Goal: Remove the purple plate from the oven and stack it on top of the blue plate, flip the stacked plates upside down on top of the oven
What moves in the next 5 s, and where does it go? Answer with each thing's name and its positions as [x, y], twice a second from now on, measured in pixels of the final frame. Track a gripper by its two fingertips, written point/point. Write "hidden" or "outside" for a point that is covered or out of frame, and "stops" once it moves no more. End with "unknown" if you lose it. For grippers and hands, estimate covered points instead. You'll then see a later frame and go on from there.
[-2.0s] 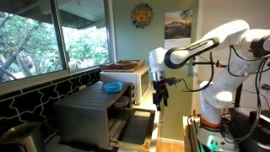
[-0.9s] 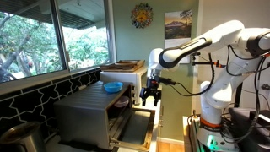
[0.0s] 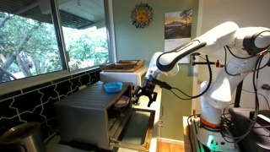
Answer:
purple plate: [121, 102] [121, 102] [121, 102] [121, 102] [123, 100] [126, 99] [132, 96] [137, 86] [128, 79] [117, 77] [113, 82]
gripper: [148, 107]/[137, 104] [140, 105]/[130, 98] [136, 106]/[126, 98] [132, 106]/[125, 101] [129, 105]/[128, 104] [131, 103]/[130, 103] [139, 100]/[139, 99] [145, 89]/[145, 89] [137, 78]/[136, 78] [122, 80]/[121, 80] [119, 81]/[117, 80]

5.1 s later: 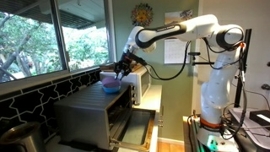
purple plate: [111, 83] [111, 83] [111, 83] [111, 82] [109, 81] [110, 81] [111, 83] [111, 86] [111, 86] [110, 81] [108, 77]
blue plate: [111, 87] [111, 87] [111, 87] [110, 87] [109, 87] [109, 87] [110, 87] [111, 87] [111, 87] [109, 82] [108, 77]
gripper: [120, 80]/[116, 79] [125, 81]/[115, 78] [123, 83]/[115, 80] [121, 83]/[116, 81] [118, 82]/[118, 81] [119, 82]/[119, 81] [120, 82]/[119, 81] [121, 82]/[114, 81] [120, 85]/[119, 85] [120, 82]/[119, 82] [117, 71]/[116, 71]

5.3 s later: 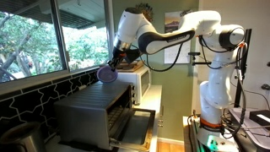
purple plate: [107, 74] [104, 74] [102, 73] [105, 67] [109, 65] [112, 68] [113, 73] [114, 79] [114, 82] stops
blue plate: [107, 74] [104, 74] [102, 73] [104, 68] [107, 65] [110, 68] [111, 73] [112, 79] [112, 82] stops
gripper: [113, 70]/[113, 70] [106, 72]/[105, 73] [105, 67]/[104, 67] [106, 64]/[106, 64] [109, 56]/[109, 57] [110, 58]/[110, 59] [114, 69]/[114, 70] [114, 69]/[114, 70] [115, 73]/[115, 74] [114, 73]/[114, 74] [115, 74]/[115, 79]

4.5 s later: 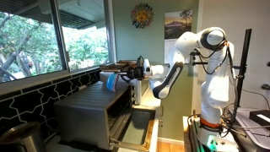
purple plate: [113, 82] [114, 82] [115, 82] [114, 82] [113, 82] [113, 82] [116, 80] [118, 80] [119, 80] [119, 80] [116, 78]
blue plate: [111, 82] [112, 82] [113, 82] [112, 82] [111, 82] [112, 82] [114, 80] [116, 79] [117, 79] [117, 79] [114, 77]
gripper: [114, 73]/[114, 74] [115, 74]/[115, 79] [115, 74]/[117, 82] [114, 74]/[119, 86] [112, 74]/[119, 86] [113, 73]/[119, 83] [115, 72]/[116, 75] [116, 66]/[116, 67] [117, 61]/[117, 62] [119, 72]/[119, 72] [118, 72]/[118, 72]

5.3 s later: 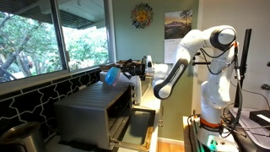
purple plate: [114, 77] [114, 82] [114, 85] [115, 87] [115, 88] stops
blue plate: [112, 76] [112, 82] [113, 84] [114, 86] [114, 87] stops
gripper: [116, 68]/[116, 69] [116, 73]/[116, 74] [117, 75]/[117, 78] [118, 77]/[119, 87] [116, 76]/[120, 89] [115, 77]/[121, 88] [116, 77]/[123, 88] [119, 74]/[127, 83] [123, 69]/[130, 76] [127, 62]/[130, 68] [130, 59]/[130, 62]

